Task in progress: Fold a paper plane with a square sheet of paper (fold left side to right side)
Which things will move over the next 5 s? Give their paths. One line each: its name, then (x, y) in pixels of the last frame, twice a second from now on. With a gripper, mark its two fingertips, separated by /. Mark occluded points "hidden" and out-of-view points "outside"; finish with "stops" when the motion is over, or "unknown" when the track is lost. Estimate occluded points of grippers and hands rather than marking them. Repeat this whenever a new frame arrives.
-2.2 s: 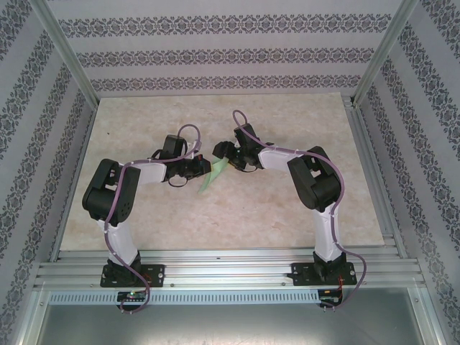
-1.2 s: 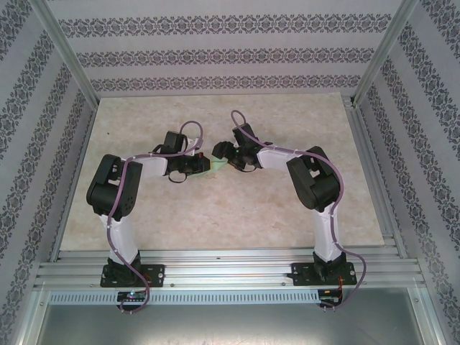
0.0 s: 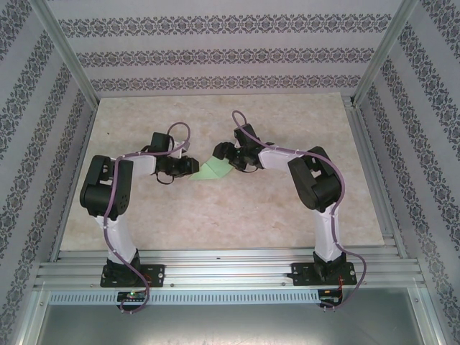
green folded paper: (214, 168) (221, 170) (228, 171) (230, 172) (226, 173) stops
robot's left gripper: (196, 171)/(200, 169) (211, 182)/(214, 181) (219, 186)/(225, 184) (220, 176)/(228, 173) (219, 176)/(220, 175) (217, 176)/(218, 176) (217, 176)/(218, 176) (215, 176)/(219, 174) (214, 176)/(218, 174) (220, 179)/(222, 178) (219, 183)/(221, 182)
robot's right gripper: (215, 155)/(228, 163) (226, 161)/(238, 170) (239, 169)/(251, 176) (244, 173)/(257, 181) (246, 176)/(257, 182) (238, 175)/(247, 180) (230, 172)/(237, 176) (232, 176)/(232, 176) stops

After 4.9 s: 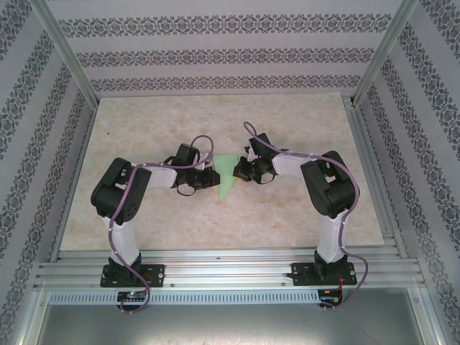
robot's right gripper: (234, 176)/(234, 176) (230, 171)/(233, 173) (224, 169)/(230, 173) (243, 171)/(246, 173) (234, 177)/(238, 179) (225, 175)/(228, 177) (228, 180)/(232, 184) (236, 181)/(239, 184) (231, 186)/(232, 188) (227, 181)/(229, 183) (224, 181)/(226, 183)

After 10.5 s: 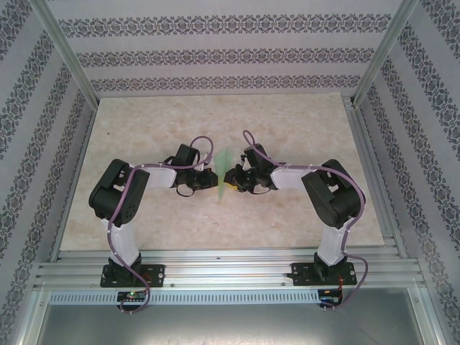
robot's left gripper: (217, 184)/(219, 184) (217, 184)/(222, 183) (218, 184)/(220, 184) (213, 183)/(217, 182) (208, 169)/(218, 167) (220, 171)/(228, 170) (224, 172)/(225, 172) (223, 174)/(223, 174) stops

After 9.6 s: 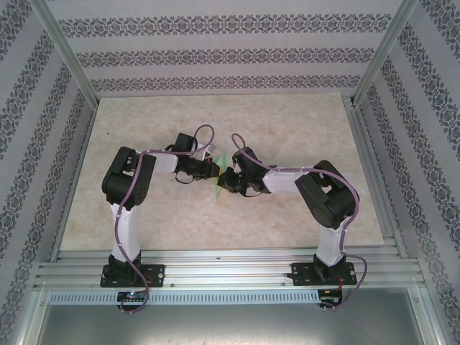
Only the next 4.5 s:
robot's left gripper: (221, 175)/(221, 175) (221, 175)/(221, 175) (221, 175)/(221, 175) (219, 175)/(220, 174) (206, 158)/(212, 157) (212, 171)/(218, 170) (214, 174)/(215, 174) stops

